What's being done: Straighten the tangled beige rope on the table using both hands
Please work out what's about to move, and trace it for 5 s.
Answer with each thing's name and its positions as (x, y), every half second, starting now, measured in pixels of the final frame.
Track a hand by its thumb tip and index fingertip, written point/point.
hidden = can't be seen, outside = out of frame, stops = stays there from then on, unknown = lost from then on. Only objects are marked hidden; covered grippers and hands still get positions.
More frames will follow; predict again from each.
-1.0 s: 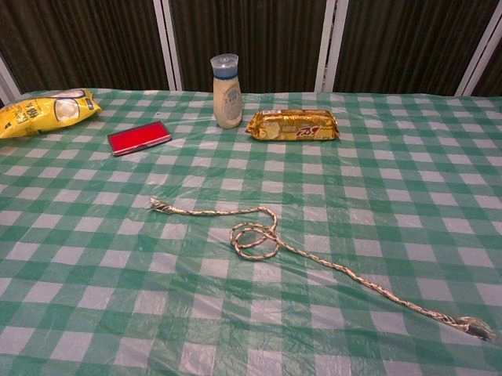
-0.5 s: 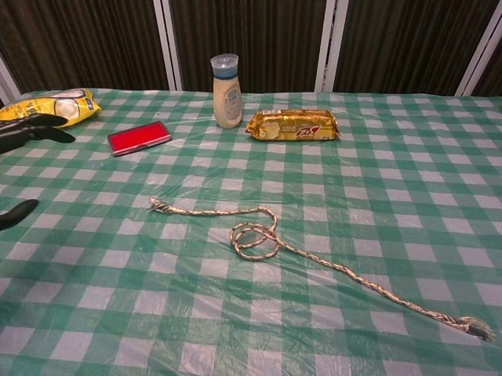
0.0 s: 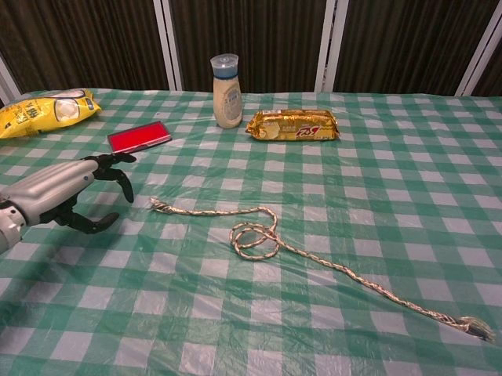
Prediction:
beige braided rope: (301, 253) (301, 253) (301, 253) (301, 253) (298, 252) (294, 251) (291, 250) (290, 250) (289, 251) (284, 237) (276, 206)
left robot hand: (118, 215)/(131, 201) (150, 205)/(159, 193) (163, 209)/(170, 199) (163, 213)/(165, 206) (153, 210)/(154, 204) (136, 202)/(136, 197) (125, 202)/(126, 197) (124, 203)/(125, 197) (118, 199)/(119, 193) (96, 175)/(97, 170) (43, 137)/(43, 131)
right robot hand: outside outside outside outside outside (483, 315)/(442, 258) (464, 327)/(451, 310) (464, 331)/(449, 314) (468, 321)/(479, 317) (488, 258)/(497, 252) (500, 201)/(500, 189)

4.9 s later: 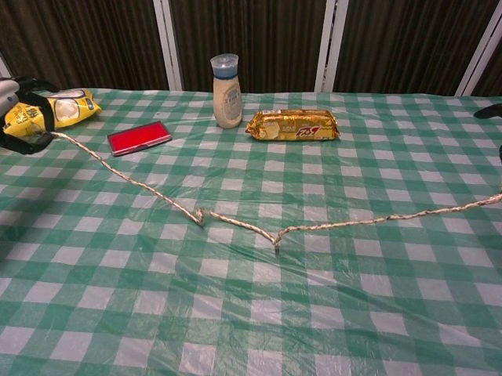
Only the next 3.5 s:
beige braided rope: (275, 211) (279, 187) (283, 208) (284, 211) stops
left robot hand: (51, 137)/(51, 131) (10, 139)/(9, 132) (31, 164)/(31, 158) (31, 175)/(35, 170) (28, 186)/(22, 143) (24, 166)/(17, 121) (21, 154)/(14, 107) outside

